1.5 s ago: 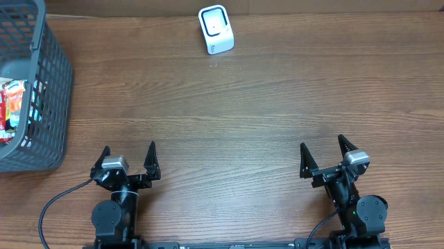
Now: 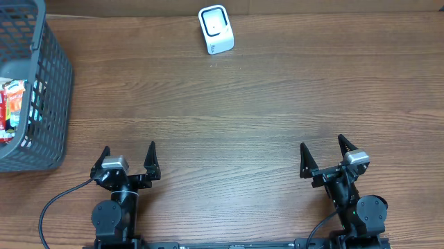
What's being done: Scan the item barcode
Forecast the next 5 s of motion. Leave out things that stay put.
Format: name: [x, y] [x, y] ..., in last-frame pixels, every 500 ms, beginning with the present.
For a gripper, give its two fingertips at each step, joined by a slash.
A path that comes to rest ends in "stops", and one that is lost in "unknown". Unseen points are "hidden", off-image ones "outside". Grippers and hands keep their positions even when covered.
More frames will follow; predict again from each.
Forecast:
robot's left gripper: [111, 148]/[147, 144] [110, 148]/[146, 144] [94, 135]/[138, 137] [42, 157]/[109, 164] [12, 106]/[90, 112] [60, 56]/[119, 61] [83, 42]/[129, 45] outside/[7, 22] outside [5, 107]/[37, 94] [25, 111]/[42, 103]

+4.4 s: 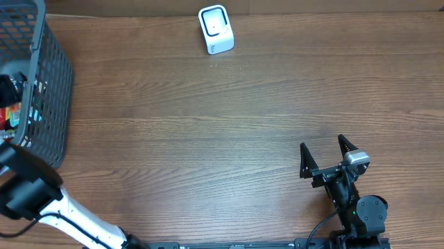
teal wipes packet: [17, 104] [17, 104] [17, 104] hidden hidden [185, 77] [227, 100] [268, 123] [276, 127] stops
orange tissue pack: [15, 98] hidden hidden hidden hidden hidden hidden hidden [280, 126] [280, 126] hidden
robot's left gripper: outside/[30, 88] [23, 113]/[44, 103] [24, 110]/[39, 103] outside [62, 46]/[84, 42] [191, 84]/[210, 86] [256, 115]/[272, 119] [268, 127]/[286, 133] [263, 123]/[295, 132] [268, 108]/[296, 118] [269, 120]/[283, 127]

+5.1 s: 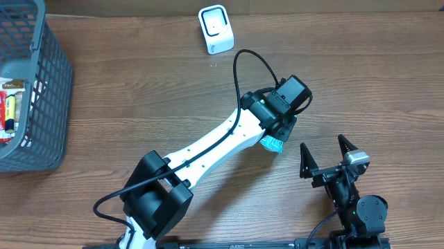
teal wipes packet: [276, 127] [276, 127] [276, 127] [276, 127] [276, 127] [276, 127] [276, 127] [275, 125] [268, 116] [247, 116] [243, 133]
robot's left gripper: [271, 121]/[281, 126] [260, 112]/[269, 115] [224, 117]/[233, 119] [207, 137]/[232, 141] [219, 100]/[253, 108] [251, 107]/[281, 121] [264, 125]/[287, 138] [269, 128]/[282, 135] [263, 116]/[274, 121] [239, 116]/[250, 119] [234, 139]/[245, 140]

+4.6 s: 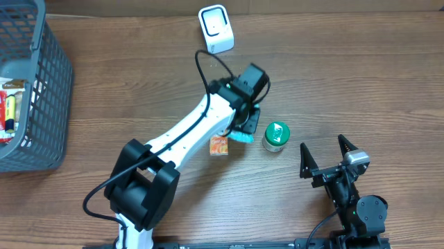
teal wipes packet: [245, 122] [243, 136] [241, 143] stops
robot's left gripper: [237, 122]/[248, 124] [235, 140]/[246, 141] [233, 141]/[254, 142] [245, 115]/[274, 118] [261, 127]/[290, 135] [263, 133]/[286, 139] [262, 136]/[281, 141] [257, 126]/[290, 133] [181, 39]/[222, 43] outside/[45, 16] outside

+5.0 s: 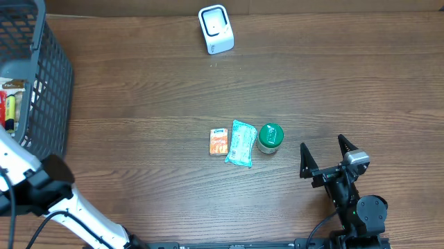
beige and brown snack pouch: [11, 111] [11, 111] [11, 111] [11, 111] [11, 111] hidden hidden hidden [180, 122] [182, 138] [182, 142]
yellow highlighter: [10, 114] [10, 114] [10, 114] [10, 114] [10, 114] hidden hidden hidden [173, 119] hidden [182, 142]
red stick packet: [2, 116] [2, 116] [2, 116] [5, 115] [7, 115] hidden hidden hidden [172, 125] [177, 143] [178, 148]
robot's left gripper: outside outside/[3, 91] outside/[20, 100] outside/[33, 110] [22, 120]/[25, 119] [4, 104]/[8, 102] outside [98, 73]/[102, 72] [173, 124]/[177, 124] [177, 142]/[182, 141] [171, 149]/[187, 146]

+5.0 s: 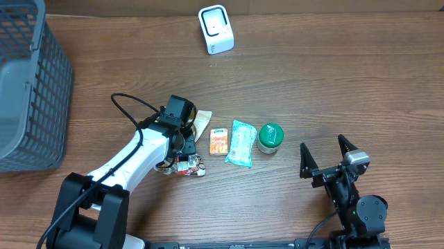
robot's left gripper: [171, 149]/[187, 146] [171, 131]/[189, 129] [176, 138]/[183, 137] [178, 143]/[186, 142] [180, 142]/[188, 142] [181, 145]/[190, 144] [180, 142]/[192, 140] [159, 111]/[176, 108] [95, 123]/[128, 109] [89, 125]/[122, 110] [89, 125]/[122, 110]

